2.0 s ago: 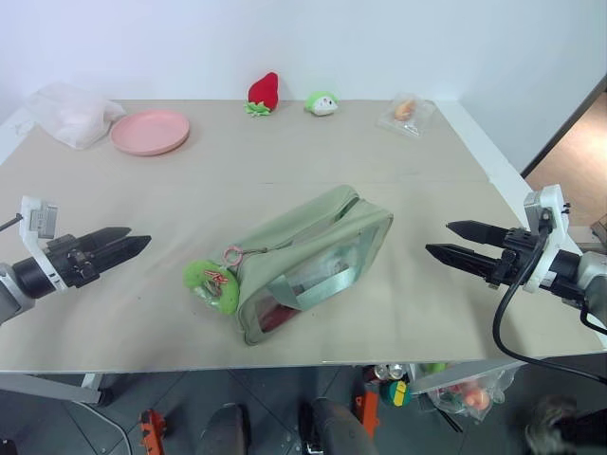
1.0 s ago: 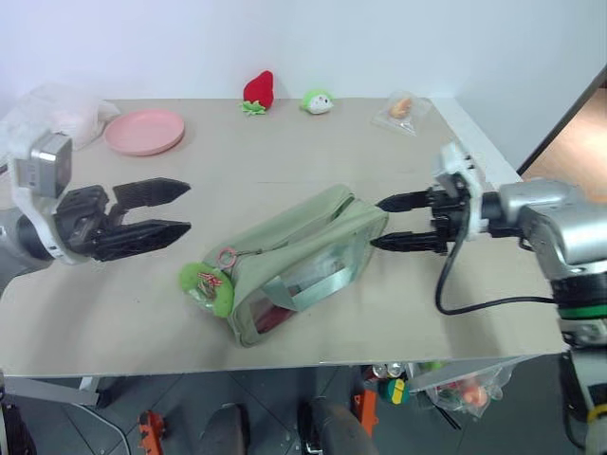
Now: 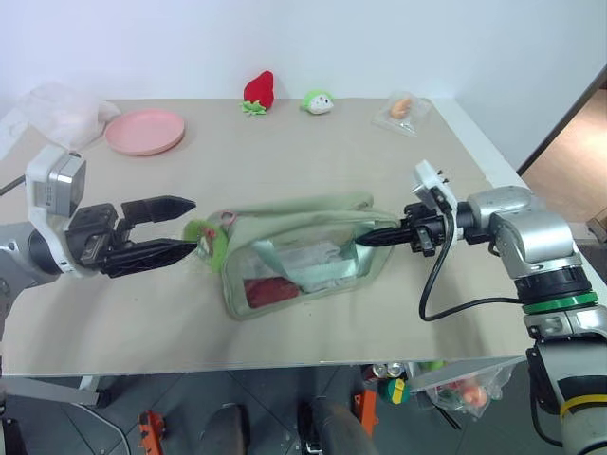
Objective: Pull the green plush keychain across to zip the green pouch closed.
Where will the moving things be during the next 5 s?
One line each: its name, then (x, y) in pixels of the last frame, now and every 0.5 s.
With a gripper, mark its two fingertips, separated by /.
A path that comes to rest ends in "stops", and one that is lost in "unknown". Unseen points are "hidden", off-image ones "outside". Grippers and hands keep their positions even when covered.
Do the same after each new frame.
green pouch with clear window: (303, 254) (339, 187) (276, 206) (269, 214) (264, 223) (262, 223) (260, 224) (262, 224) (263, 224) stops
green plush keychain: (206, 244) (284, 132) (192, 176) (185, 183) (178, 191) (177, 194) (173, 192) (176, 193) (179, 194) (188, 191) (223, 180)
left gripper: (196, 204)/(198, 245) (190, 194)/(192, 232) (133, 146)/(136, 170) (153, 162)/(158, 190) (169, 174)/(176, 207) (176, 181)/(184, 214) (158, 183)/(170, 207) (165, 188)/(175, 205) (172, 194)/(179, 203) (183, 192)/(190, 197) (214, 171)/(230, 179)
right gripper: (363, 234)/(354, 241) (370, 191)/(363, 193) (329, 195)/(322, 198) (330, 197)/(323, 215) (350, 191)/(345, 215) (344, 198)/(338, 223) (340, 206)/(332, 225) (343, 207)/(335, 222) (346, 208)/(337, 220) stops

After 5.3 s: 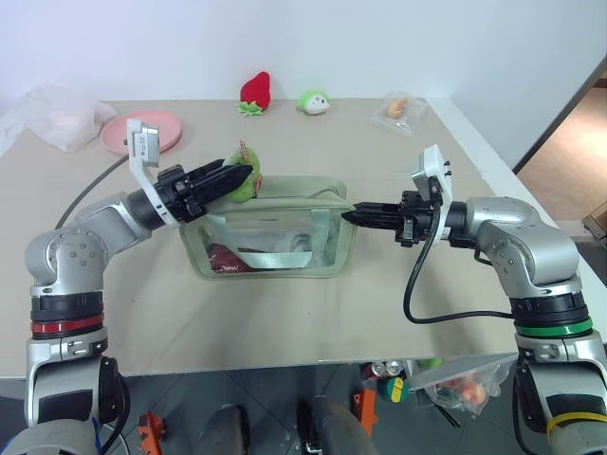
green pouch with clear window: (267, 227) (267, 227) (267, 227) (270, 227) (276, 226) (284, 226) (291, 228) (293, 233) (293, 234) (298, 234) (309, 236)
green plush keychain: (244, 173) (223, 187) (211, 193) (214, 189) (221, 187) (230, 187) (238, 189) (242, 192) (248, 184) (288, 177) (400, 193)
left gripper: (233, 158)/(253, 168) (183, 175)/(194, 185) (170, 217)/(178, 230) (197, 222)/(209, 234) (210, 224)/(218, 228) (219, 226)/(226, 228) (228, 228)/(234, 231) (230, 234)/(237, 237) (231, 234)/(238, 237) (234, 236)/(241, 238) (240, 242)/(248, 245)
right gripper: (349, 207)/(340, 215) (350, 205)/(340, 213) (350, 204)/(340, 212) (351, 205)/(342, 214) (357, 200)/(350, 217) (302, 176)/(294, 206) (243, 157)/(235, 198) (240, 170)/(231, 209) (250, 167)/(241, 188) (290, 161)/(280, 174) (402, 182)/(393, 190)

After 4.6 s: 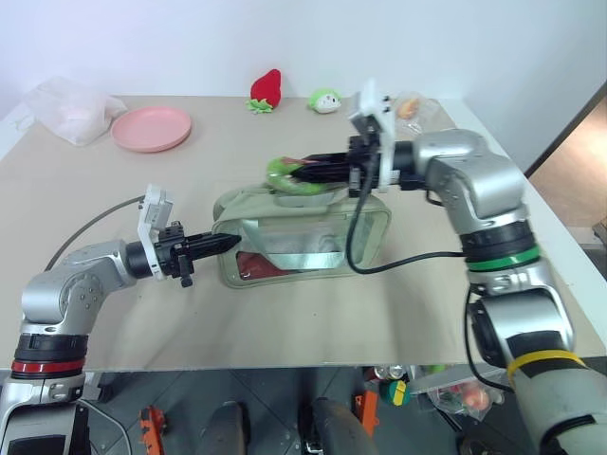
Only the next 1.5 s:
green pouch with clear window: (299, 234) (311, 237) (302, 237) (299, 234)
green plush keychain: (297, 176) (426, 197) (406, 229) (395, 240)
left gripper: (234, 236)/(242, 238) (242, 244)/(249, 246) (233, 240)/(240, 242) (223, 227)/(234, 234)
right gripper: (299, 160)/(289, 173) (428, 188)/(419, 194) (401, 207)/(393, 224) (404, 201)/(384, 227)

